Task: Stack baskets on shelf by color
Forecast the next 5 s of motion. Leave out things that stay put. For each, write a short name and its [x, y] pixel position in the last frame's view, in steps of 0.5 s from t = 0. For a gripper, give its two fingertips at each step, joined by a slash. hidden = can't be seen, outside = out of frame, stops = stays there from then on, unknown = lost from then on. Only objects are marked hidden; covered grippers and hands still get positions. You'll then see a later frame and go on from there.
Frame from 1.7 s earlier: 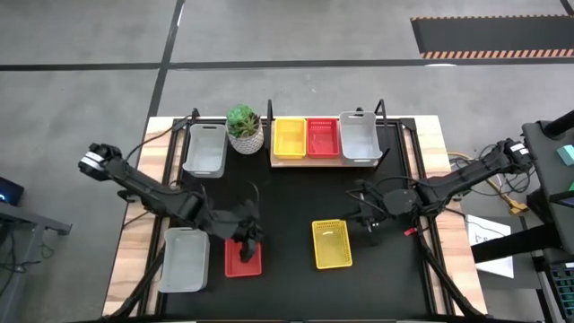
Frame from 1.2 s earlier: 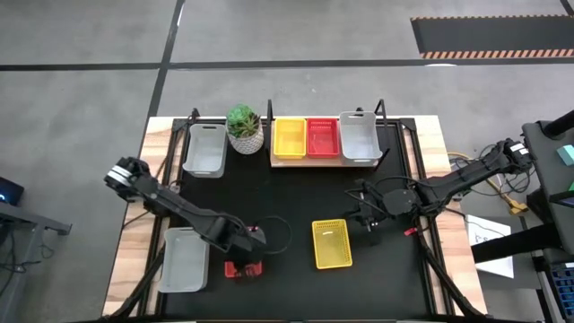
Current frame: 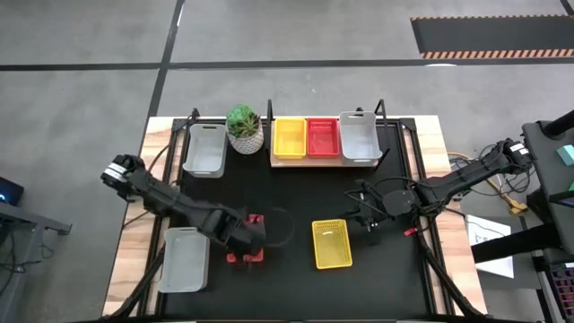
red basket: [245, 239] [246, 239] [246, 239] [251, 238] [260, 238] [290, 196] [314, 158] [323, 136] stops
left gripper: [242, 230]/[229, 242] [235, 238]/[225, 242] [232, 239]/[227, 240] [237, 238]/[234, 239] [247, 236]/[243, 237] [275, 195]/[272, 195] [299, 160]/[296, 161] [310, 142]/[307, 143] [311, 138]/[309, 139] [310, 138]/[306, 139] [312, 140]/[303, 141]
right gripper: [339, 214]/[339, 217] [339, 214]/[339, 217] [339, 214]/[339, 217] [342, 207]/[342, 210] [348, 195]/[348, 197] [356, 192]/[356, 195] [361, 190]/[361, 193] stops

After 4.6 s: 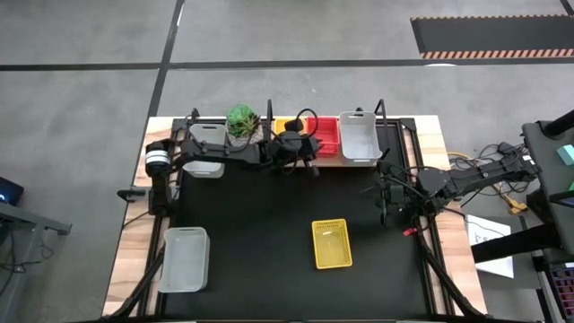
left gripper: [309, 138]/[306, 139] [312, 141]/[302, 142] [301, 163]/[299, 168] [271, 167]/[272, 172] [260, 165]/[261, 170] [251, 164]/[252, 167] stops
right gripper: [361, 190]/[361, 193] [361, 190]/[361, 193] [348, 179]/[349, 189] [334, 154]/[330, 171] [330, 144]/[328, 158] [329, 137]/[328, 147] [329, 135]/[330, 142] [327, 136]/[328, 142] [323, 139]/[324, 145] [323, 144]/[324, 148] [318, 152]/[319, 157]

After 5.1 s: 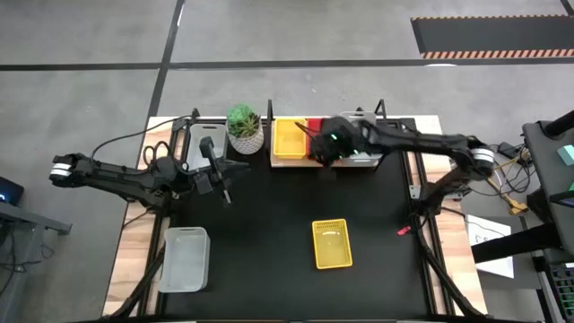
gray basket: [205, 150] [205, 150] [205, 150] [205, 150] [205, 150] [205, 150] [208, 155] [211, 164] [215, 170] [217, 175] [220, 179]
left gripper: [249, 163]/[250, 167] [257, 169]/[257, 171] [263, 178]/[263, 182] [234, 176]/[234, 185] [214, 169]/[215, 181] [210, 166]/[211, 175] [212, 171]/[214, 177] [217, 179]/[219, 184] [222, 181]/[223, 186] [224, 175]/[226, 182] [227, 169]/[229, 177]
right gripper: [317, 154]/[317, 159] [312, 172]/[313, 175] [317, 188]/[317, 191] [320, 193]/[321, 196] [325, 194]/[326, 196] [329, 197]/[330, 200] [331, 200]/[331, 202] [331, 200]/[332, 203] [332, 202]/[333, 204] stops

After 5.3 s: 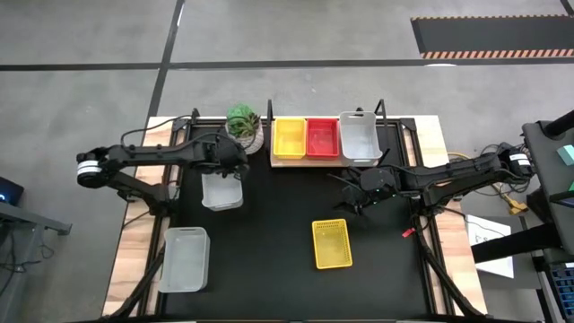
gray basket: [222, 182] [226, 183] [242, 188] [250, 191] [252, 188] [253, 186] [255, 190] [257, 196] stops
left gripper: [229, 165]/[231, 174] [237, 177]/[242, 179] [239, 195]/[241, 199] [231, 195]/[229, 201] [242, 196]/[240, 202] [252, 196]/[251, 203] [259, 185]/[261, 202] [262, 171]/[266, 196] [257, 175]/[257, 179] [252, 174]/[252, 178] [248, 174]/[248, 177]
right gripper: [333, 206]/[334, 209] [333, 206]/[334, 209] [333, 206]/[334, 209] [333, 206]/[334, 209] [333, 206]/[334, 209] [333, 206]/[334, 209] [331, 204]/[333, 208] [323, 199]/[325, 206] [291, 196]/[297, 206] [277, 199]/[288, 203] [267, 201]/[281, 201]

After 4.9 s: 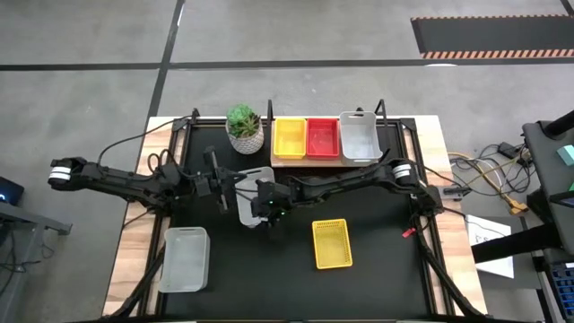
gray basket: [257, 196] [261, 200] [268, 205] [302, 174] [340, 133] [360, 127] [364, 129] [361, 132] stops
right gripper: [265, 201]/[281, 201] [274, 202]/[283, 202] [283, 203]/[287, 203] [320, 177]/[324, 177] [357, 142]/[361, 142] [376, 137]/[379, 137] [379, 138]/[382, 138] [376, 142]/[380, 142] [374, 145]/[379, 146] [372, 149]/[379, 149] [371, 151]/[380, 152]

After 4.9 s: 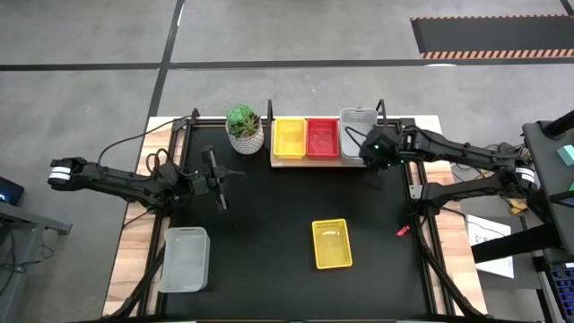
right gripper: [370, 152]/[379, 153] [372, 151]/[381, 152] [370, 150]/[378, 152] [357, 155]/[361, 157] [356, 150]/[360, 152] [356, 145]/[359, 147] [355, 145]/[358, 146] [354, 144]/[357, 146] [351, 152]/[354, 154] [341, 191]/[347, 194] [336, 227]/[350, 231]

